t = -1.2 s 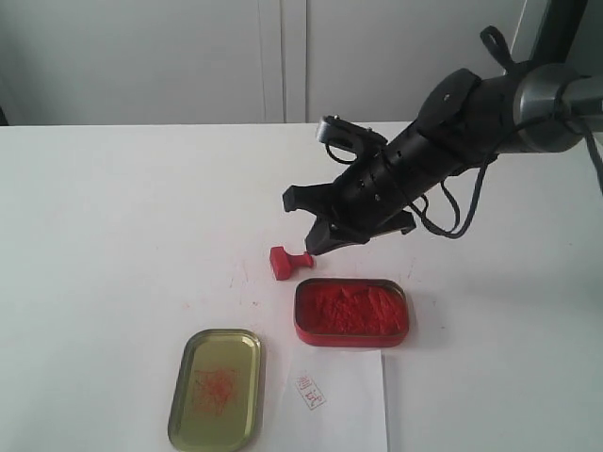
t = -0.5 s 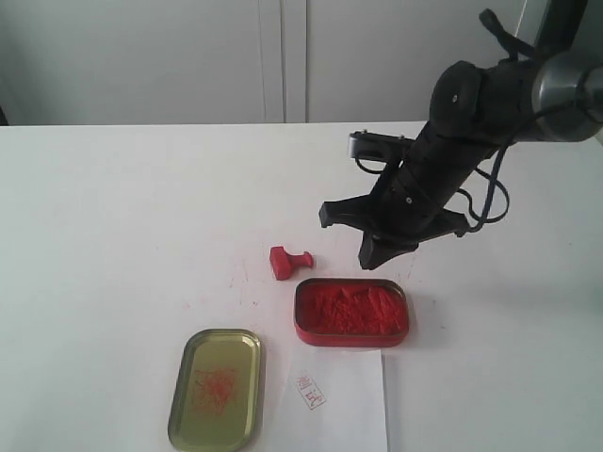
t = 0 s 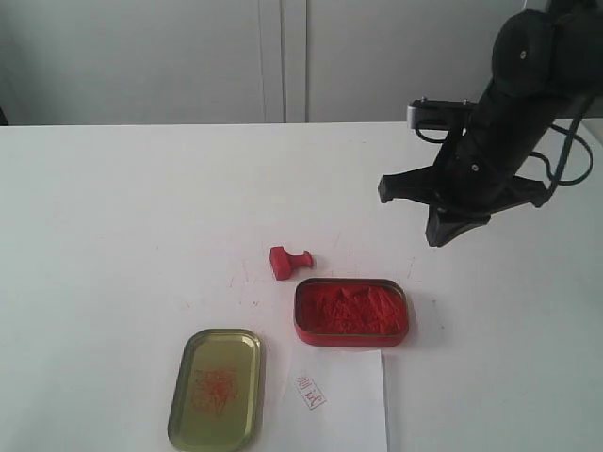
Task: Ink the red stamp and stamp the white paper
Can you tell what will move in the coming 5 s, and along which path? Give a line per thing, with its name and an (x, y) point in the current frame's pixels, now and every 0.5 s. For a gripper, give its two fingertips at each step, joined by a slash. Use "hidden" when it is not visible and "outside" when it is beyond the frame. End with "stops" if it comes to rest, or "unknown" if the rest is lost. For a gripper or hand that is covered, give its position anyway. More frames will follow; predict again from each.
robot's right gripper: (430, 243)/(430, 243) (502, 261)/(503, 261) (532, 257)/(532, 257) (572, 238)/(573, 238) outside outside outside outside outside outside outside

